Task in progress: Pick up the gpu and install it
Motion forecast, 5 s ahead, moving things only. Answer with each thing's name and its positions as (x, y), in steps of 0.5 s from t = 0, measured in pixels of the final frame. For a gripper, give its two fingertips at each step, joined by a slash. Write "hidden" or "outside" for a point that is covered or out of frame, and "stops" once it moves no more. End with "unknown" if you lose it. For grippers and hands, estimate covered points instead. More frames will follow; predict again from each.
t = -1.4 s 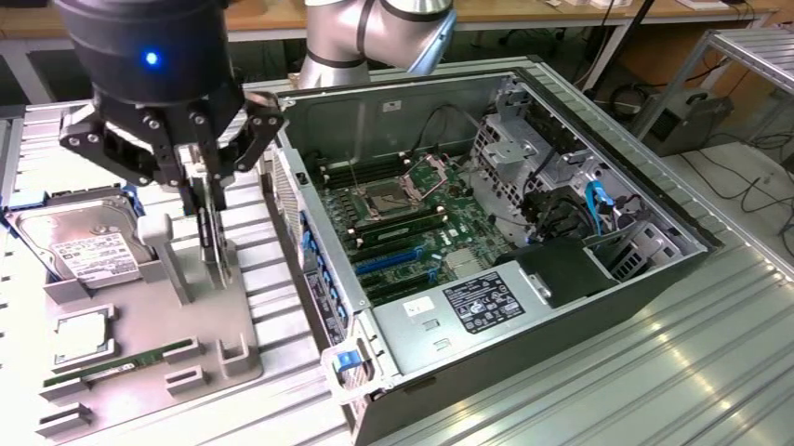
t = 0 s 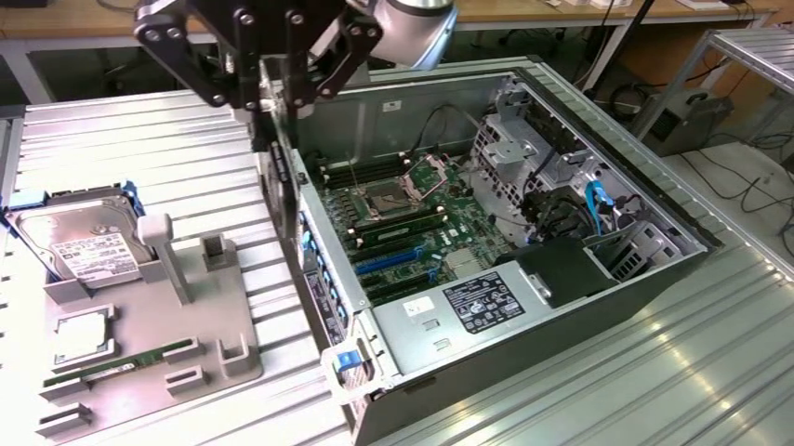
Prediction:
graphics card with black fan: (280, 171) (310, 164) (339, 157) (368, 150) (397, 147) (417, 146) (433, 144) (443, 144) (451, 145) (458, 146) (458, 147)
gripper: (285, 145)/(262, 148) (314, 136)/(292, 139) (346, 131)/(325, 133) (381, 125)/(361, 127) (404, 124)/(386, 126) (427, 126)/(410, 128) (448, 124)/(433, 125) (455, 128)/(441, 130) (461, 133)/(448, 135) (471, 136)/(457, 138) (471, 136)/(457, 139)

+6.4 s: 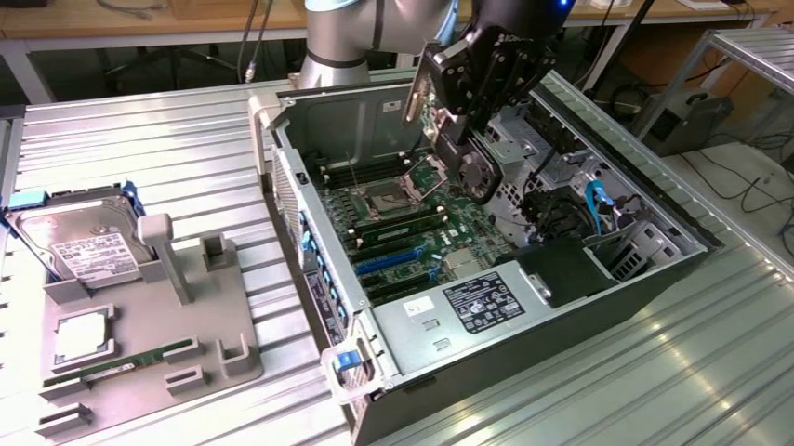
graphics card with black fan: (458, 147) (456, 147) (454, 148) (452, 149) (449, 149) (446, 150) (443, 151) (441, 152) (439, 154) stops
gripper: (470, 136)/(457, 139) (470, 137)/(457, 141) (468, 138)/(458, 143) (467, 140)/(458, 145) (466, 141)/(458, 148) (465, 143)/(459, 151) (464, 145)/(459, 153) (461, 143)/(457, 152) stops

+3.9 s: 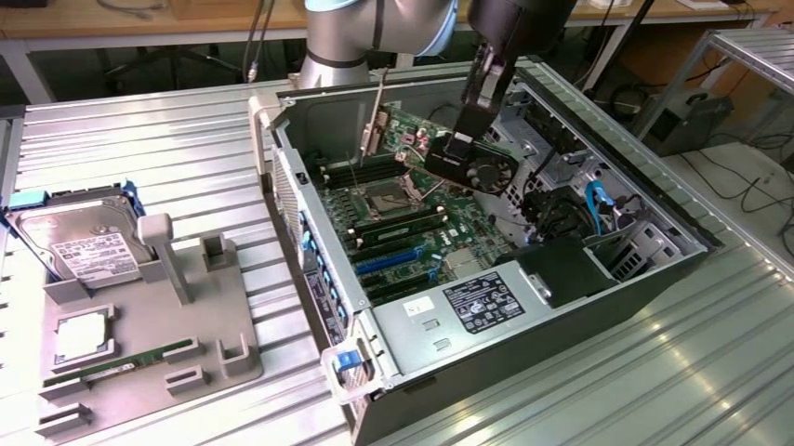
graphics card with black fan: (439, 154) (438, 155) (436, 157) (435, 160) (435, 163) (434, 167) (433, 171) (428, 176) (424, 180) (418, 187) (411, 196)
gripper: (460, 143)/(457, 152) (459, 145)/(457, 155) (458, 147)/(458, 157) (456, 150)/(458, 160) (456, 152)/(459, 163) (455, 155)/(460, 165) (454, 156)/(460, 167) (453, 158)/(459, 169) (445, 164)/(451, 175) (435, 172)/(441, 183) (427, 182)/(433, 192)

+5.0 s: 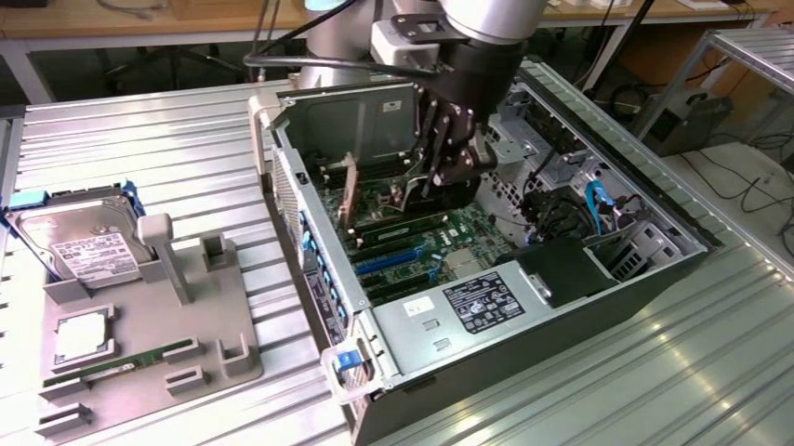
graphics card with black fan: (411, 196) (408, 202) (404, 207) (401, 213) (399, 218) (396, 222) (395, 224) stops
gripper: (427, 182)/(433, 192) (423, 190)/(429, 200) (420, 197)/(427, 208) (417, 204)/(424, 214) (414, 211)/(420, 221) (411, 214)/(417, 224) stops

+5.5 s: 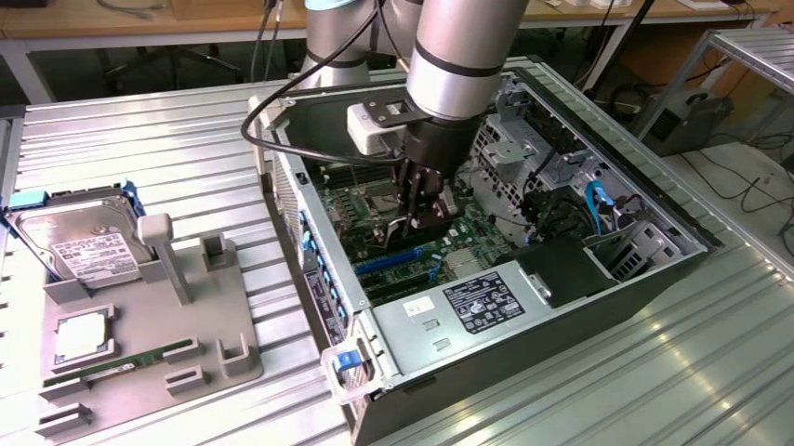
gripper: (406, 221)/(412, 231) (404, 223)/(410, 233) (403, 225)/(409, 235) (402, 228)/(407, 238) (400, 231)/(406, 241) stops

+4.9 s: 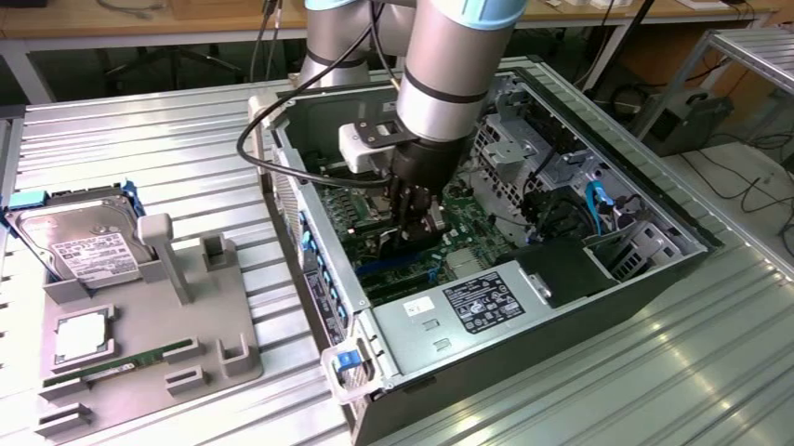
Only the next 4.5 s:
gripper: (397, 233)/(403, 243) (397, 235)/(403, 244) (397, 236)/(402, 246) (396, 239)/(401, 249) (395, 239)/(400, 250) (395, 234)/(403, 248) (397, 223)/(405, 237) (397, 222)/(403, 232) (390, 229)/(391, 229) (386, 233)/(386, 233)

